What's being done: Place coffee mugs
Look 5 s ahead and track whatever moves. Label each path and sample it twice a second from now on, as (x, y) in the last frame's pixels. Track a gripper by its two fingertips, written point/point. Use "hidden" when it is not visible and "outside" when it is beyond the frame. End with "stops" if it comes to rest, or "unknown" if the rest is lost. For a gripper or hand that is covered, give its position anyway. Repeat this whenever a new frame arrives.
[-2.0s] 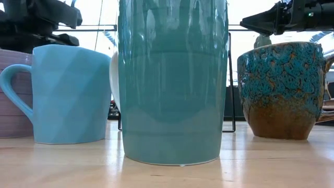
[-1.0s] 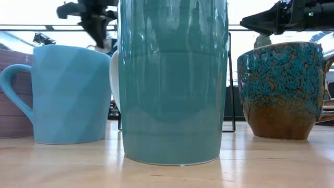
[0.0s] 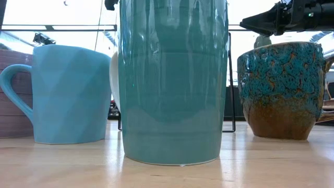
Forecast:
robot's left gripper: (154, 26)/(153, 26) (155, 36)/(153, 36) (160, 36)/(155, 37) (159, 38)/(154, 39) (157, 40)/(153, 41) (156, 40)/(152, 42) (154, 41)/(152, 43) (156, 42)/(153, 43) (155, 42)/(153, 44) (157, 41)/(154, 42) (159, 36)/(157, 37)

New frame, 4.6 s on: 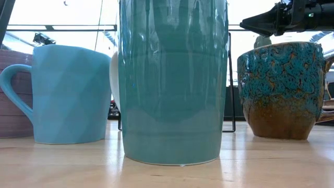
robot's left gripper: (159, 40)/(155, 42) (159, 34)/(158, 35) (154, 34)/(154, 34) (161, 39)/(161, 39) (162, 50)/(161, 51) (164, 51)/(164, 53) (165, 51)/(165, 53) (164, 51)/(165, 53) (165, 50)/(165, 53) (166, 44)/(166, 46) (166, 3)/outside

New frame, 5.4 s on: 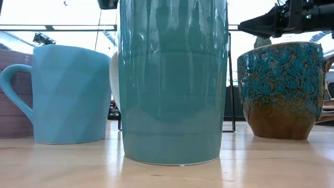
purple ribbed mug: (14, 94) (14, 94) (14, 94) (14, 94) (15, 95) (39, 77) (89, 50) hidden hidden hidden hidden
robot's left gripper: (113, 3)/outside (27, 25)/(23, 17) (47, 34)/(46, 28) (48, 37)/(49, 31) (28, 63)/(24, 61) (34, 59)/(32, 59) (96, 40)/(95, 40) (141, 31)/(140, 30) (153, 40)/(153, 40) (154, 47)/(154, 47) (155, 50)/(154, 49)
robot's right gripper: (241, 25)/(239, 27) (241, 12)/(240, 14) (240, 12)/(239, 13) (240, 12)/(239, 14) (240, 12)/(239, 14) (241, 11)/(239, 13) (241, 11)/(239, 14) (237, 20)/(236, 22) stops

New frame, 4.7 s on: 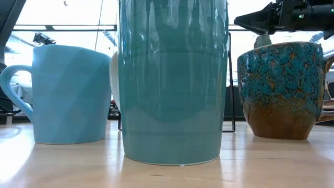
light blue faceted mug: (66, 94) (66, 94) (66, 94) (66, 94) (66, 94) (66, 94) (66, 94) (66, 94) (66, 94) (58, 82) (52, 58)
robot's left gripper: (154, 49)/(154, 49) (157, 49)/(156, 49) (156, 48)/(155, 49) (162, 45)/(161, 46) (161, 42)/(159, 44) (166, 19)/(165, 17) outside (84, 11)/outside (101, 32)/(95, 13) (78, 85)/(69, 82) (60, 50)/(59, 50)
robot's right gripper: (237, 19)/(235, 22) (237, 19)/(235, 22) (237, 20)/(235, 22) (237, 20)/(235, 22) (237, 21)/(235, 23) (237, 22)/(235, 24) (237, 22)/(235, 24) (237, 16)/(236, 18) (237, 14)/(236, 16) stops

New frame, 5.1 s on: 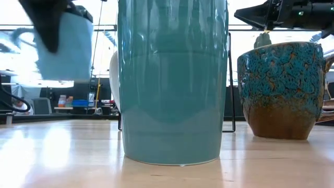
light blue faceted mug: (61, 47) (107, 44) hidden hidden hidden hidden hidden hidden hidden hidden hidden
robot's left gripper: (69, 42)/(67, 42) (106, 40)/(104, 40) (148, 23)/(147, 23) (153, 41)/(152, 40) (155, 46)/(153, 45) (164, 41)/(161, 41) (167, 34)/(164, 35) (168, 29)/(164, 32) (180, 2)/(178, 4) (154, 13)/(151, 12) (151, 11)/(151, 12)
robot's right gripper: (237, 12)/(236, 15) (237, 15)/(235, 17) (237, 16)/(235, 19) (236, 18)/(234, 20) (236, 17)/(234, 20) (236, 18)/(234, 20) (236, 18)/(234, 21) (236, 18)/(234, 21) (236, 19)/(234, 22) (231, 21)/(227, 26) (239, 15)/(237, 23)

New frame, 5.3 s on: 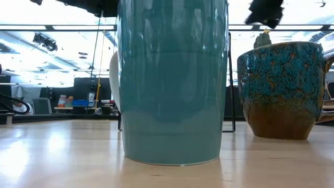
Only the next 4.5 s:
speckled teal and brown mug: (283, 90) (283, 90) (285, 88) (288, 86) (290, 84) (264, 57) (239, 45) (216, 43) hidden hidden
robot's left gripper: (144, 7)/(144, 7) (136, 17)/(135, 13) (126, 9)/(123, 2) (123, 10)/(118, 2) (123, 13)/(118, 5) (124, 10)/(119, 4) (123, 20)/(123, 17) (121, 11)/(121, 8) (121, 6)/(121, 4) (121, 6)/(121, 4)
robot's right gripper: (251, 11)/(248, 24) (262, 12)/(261, 27) (279, 40)/(276, 49) (281, 68)/(279, 71) (303, 67)/(299, 68) (286, 48)/(282, 49) (251, 36)/(249, 36) (227, 30)/(225, 31) (211, 35)/(210, 36) (208, 40)/(204, 41)

